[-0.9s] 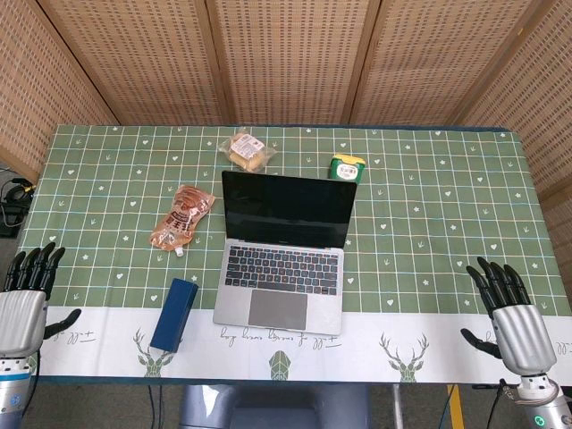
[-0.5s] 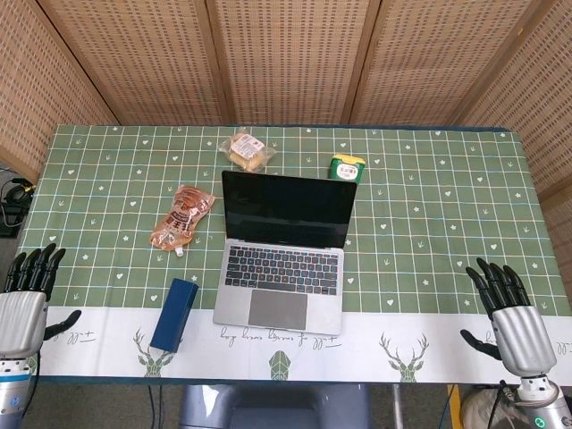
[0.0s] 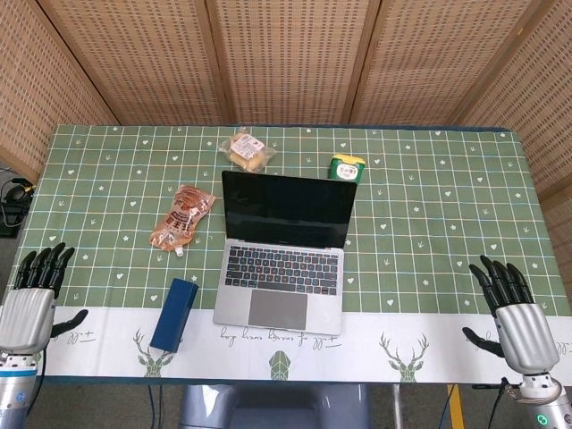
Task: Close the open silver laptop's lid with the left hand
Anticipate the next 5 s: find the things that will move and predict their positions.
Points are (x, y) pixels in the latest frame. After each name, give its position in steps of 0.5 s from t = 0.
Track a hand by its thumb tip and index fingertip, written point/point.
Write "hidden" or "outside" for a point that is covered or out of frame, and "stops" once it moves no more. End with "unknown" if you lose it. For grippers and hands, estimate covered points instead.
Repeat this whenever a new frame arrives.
silver laptop: (283, 253) (283, 253) (283, 253) (283, 253) (283, 253) (283, 256) (283, 267) (282, 286) stops
left robot hand: (86, 311)/(73, 248) (130, 258)/(140, 212) (184, 214)/(207, 180) (235, 189)/(259, 161) (259, 185)/(281, 166) (270, 190)/(286, 182) (273, 205)/(285, 203) (259, 248)/(273, 253) (250, 286)/(265, 292) (251, 301)/(263, 309) (246, 306)/(260, 304)
right robot hand: (465, 329)/(470, 265) (474, 320)/(485, 256) (481, 314)/(495, 250) (486, 311)/(502, 246) (491, 309)/(508, 244) (493, 309)/(512, 243) (492, 310)/(511, 244) (486, 313)/(503, 248) stops

